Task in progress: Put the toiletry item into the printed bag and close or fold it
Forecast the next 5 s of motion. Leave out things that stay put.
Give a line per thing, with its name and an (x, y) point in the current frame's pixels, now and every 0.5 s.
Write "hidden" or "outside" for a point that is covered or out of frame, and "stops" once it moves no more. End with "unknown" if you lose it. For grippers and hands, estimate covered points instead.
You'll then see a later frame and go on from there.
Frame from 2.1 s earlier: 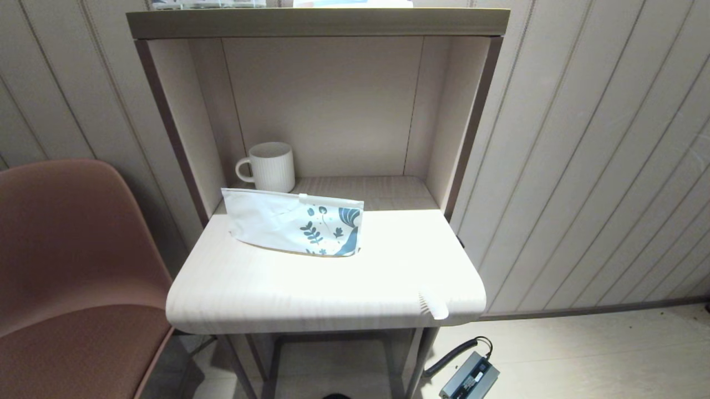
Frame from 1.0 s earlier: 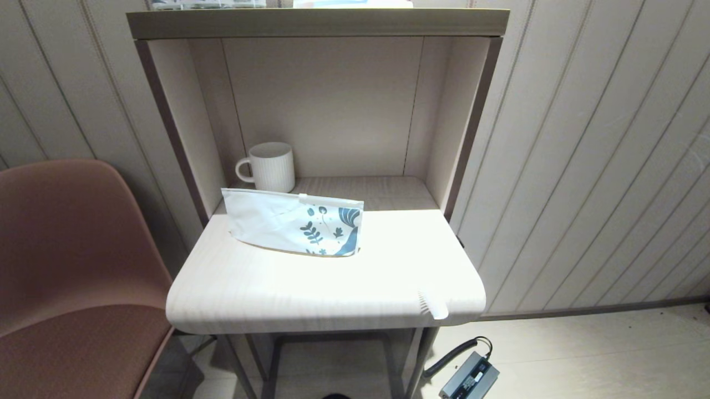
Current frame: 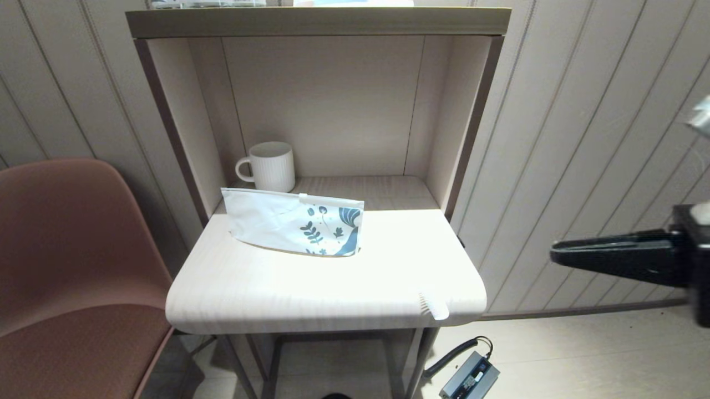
white zip bag with blue leaf print: (295, 223) (295, 223) (295, 223) (295, 223) (295, 223) (295, 223) (298, 219) (309, 208) (324, 192) (371, 261) (340, 306)
robot's left gripper: outside outside outside outside outside outside outside outside outside outside (31, 157)
robot's right gripper: (577, 249) (450, 226) (413, 229) (385, 226) (358, 223) (345, 219) (342, 222) (340, 222) (375, 207) (454, 267) (440, 313)

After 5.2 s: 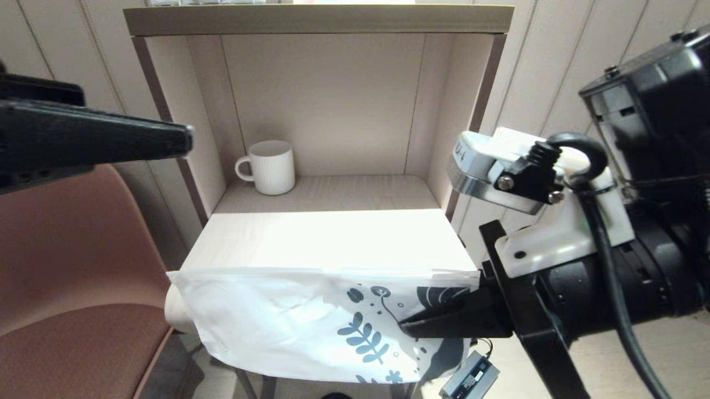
white zip bag with blue leaf print: (326, 323) (317, 308) (306, 297) (301, 294) (298, 294) (295, 291) (293, 289) stops
robot's left gripper: (142, 132) (211, 190) (181, 287) (273, 243) (300, 238) (281, 235) (275, 230) stops
robot's right gripper: (428, 316) (403, 300) (392, 292) (386, 288) (382, 289) (379, 286) (378, 284) (377, 283) (376, 283) stops

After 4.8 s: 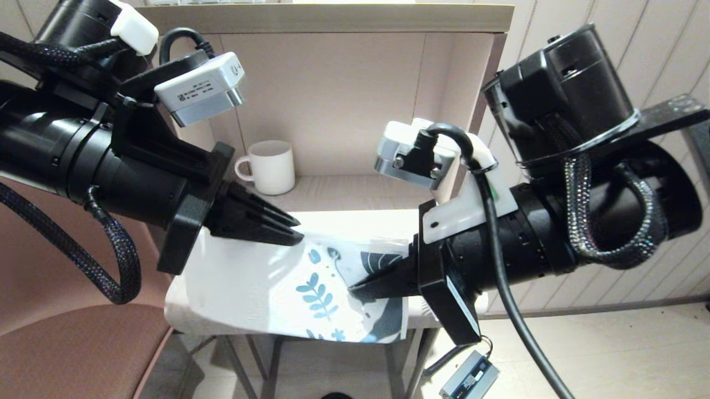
white zip bag with blue leaf print: (292, 285) (296, 286) (306, 288) (329, 285) (349, 288) (361, 288) (364, 286) (363, 284) (358, 287) (355, 286) (353, 283)
robot's left gripper: (276, 222) (275, 231) (265, 230) (251, 230) (232, 231) (222, 236) (224, 233) (220, 248) (224, 247) (228, 246) (230, 250)
robot's right gripper: (372, 282) (370, 283) (385, 282) (408, 278) (434, 280) (445, 287) (445, 288) (445, 286) (444, 290) (440, 287) (439, 283)

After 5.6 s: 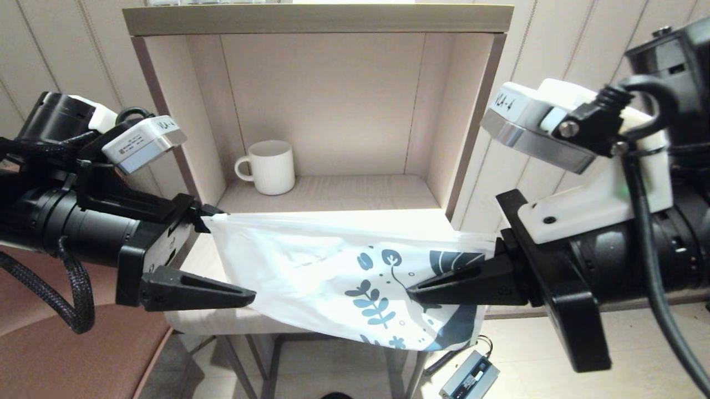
white zip bag with blue leaf print: (351, 279) (351, 282) (349, 282) (334, 284) (318, 286) (318, 289) (324, 294) (349, 290) (360, 280) (348, 273) (340, 274)
robot's left gripper: (235, 252) (240, 241) (240, 248) (251, 252) (259, 260) (258, 263) (258, 262) (254, 259) (251, 247) (237, 241) (230, 246)
robot's right gripper: (439, 282) (436, 284) (435, 283) (394, 297) (357, 288) (374, 298) (381, 300) (422, 294) (479, 321) (556, 269) (573, 296)

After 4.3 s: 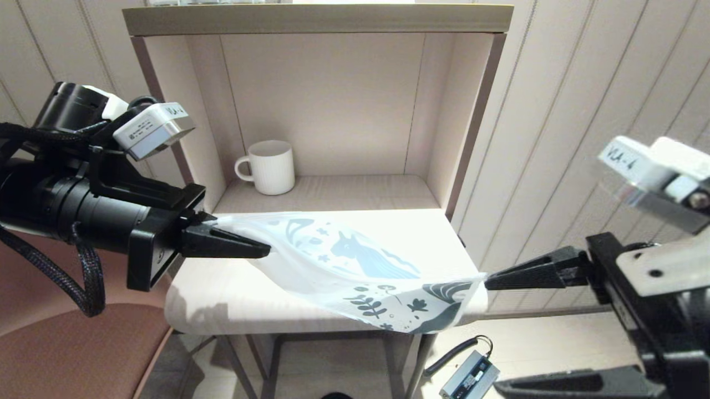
white zip bag with blue leaf print: (353, 273) (342, 274) (339, 274) (339, 276) (338, 280) (337, 284) stops
robot's left gripper: (244, 241) (233, 245) (230, 247) (230, 251) (229, 255) (229, 257) (230, 258) (230, 257) (231, 259) stops
robot's right gripper: (520, 318) (572, 266) (552, 303) (526, 294) (518, 299) (503, 312) (468, 309) (454, 297) (451, 301) (444, 298) (441, 293)

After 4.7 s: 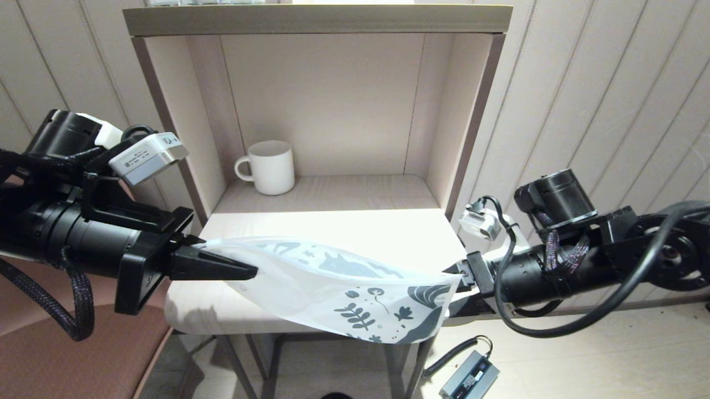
white zip bag with blue leaf print: (337, 288) (337, 288) (338, 288) (338, 288) (338, 289) (339, 287) (341, 289) (341, 289) (341, 289) (339, 286) (328, 271)
white plastic comb: (423, 284) (423, 284) (423, 284) (423, 284) (423, 284) (423, 284) (423, 283) (421, 279) (422, 271) (435, 253) (471, 201)
robot's right gripper: (441, 296) (440, 292) (437, 297) (442, 297) (442, 299) (438, 299) (438, 298) (436, 298) (436, 300) (441, 284) (480, 212)

